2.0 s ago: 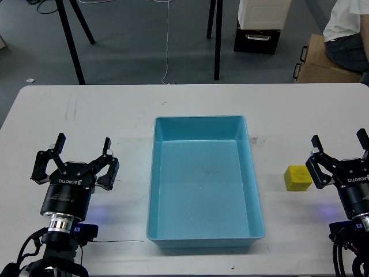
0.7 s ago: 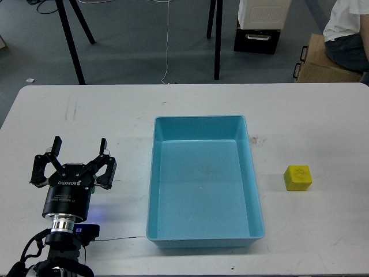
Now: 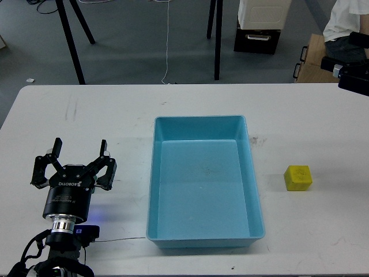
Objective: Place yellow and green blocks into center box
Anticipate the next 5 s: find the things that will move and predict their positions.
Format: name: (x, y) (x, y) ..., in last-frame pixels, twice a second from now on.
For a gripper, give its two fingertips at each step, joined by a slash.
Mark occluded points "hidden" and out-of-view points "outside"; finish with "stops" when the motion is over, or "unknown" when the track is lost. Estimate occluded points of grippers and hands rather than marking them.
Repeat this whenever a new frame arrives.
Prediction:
yellow block: (298, 178) (298, 178) (298, 178) (298, 178) (298, 178) (298, 177) (299, 176) (286, 103) (230, 115) (214, 161) (212, 181)
left gripper: (59, 139)/(104, 141) (61, 141)/(105, 143) (65, 138)/(109, 140) (65, 137)/(109, 140) (61, 137)/(106, 139) (60, 137)/(105, 138) (58, 137)/(104, 138) (55, 137)/(101, 137) (54, 131)/(100, 132) (52, 129)/(98, 129) (54, 122)/(101, 123)
right gripper: (322, 63)/(350, 38) (309, 130)/(329, 97) (302, 130)/(319, 96) (303, 166)/(316, 133) (290, 183)/(302, 153) (288, 182)/(297, 158) (287, 180)/(294, 161) (273, 110)/(282, 87) (218, 124)/(223, 100) (203, 172)/(204, 149) (194, 173)/(200, 140)

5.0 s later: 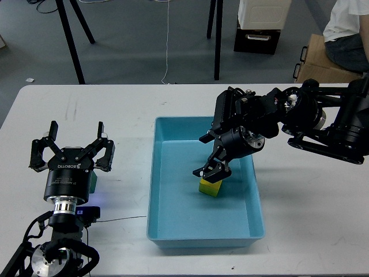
green block: (84, 181) (84, 181) (84, 181) (84, 181) (84, 181) (84, 181) (85, 181) (86, 181) (86, 156) (119, 115) (212, 153)
left gripper: (54, 122)/(101, 123) (31, 84)/(78, 104) (38, 58)/(57, 79) (73, 100)/(95, 116) (76, 127)/(98, 153) (82, 152)/(98, 180) (84, 160)/(97, 185) (85, 167)/(96, 189) (86, 142)/(97, 165) (120, 98)/(130, 128) (210, 143)/(219, 172)
right gripper: (194, 173)/(200, 139) (171, 99)/(190, 76) (223, 12)/(245, 9) outside outside outside outside outside outside outside outside

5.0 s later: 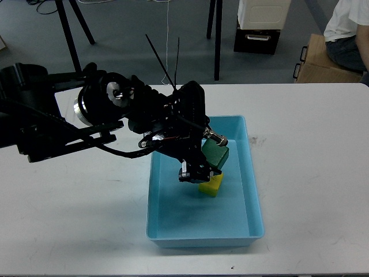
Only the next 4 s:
green block: (214, 154) (212, 164) (212, 167) (212, 169) stops
left gripper: (212, 144)/(221, 173) (209, 154)/(218, 179) (210, 155)/(217, 183) (211, 157)/(217, 186) (203, 146)/(210, 181) (219, 120)/(232, 147) (171, 75)/(185, 78) (73, 80)/(109, 100) (77, 135)/(120, 142)
right gripper: outside outside outside outside outside outside (341, 99)/(368, 77) (330, 90)/(368, 82) (318, 125)/(363, 122)

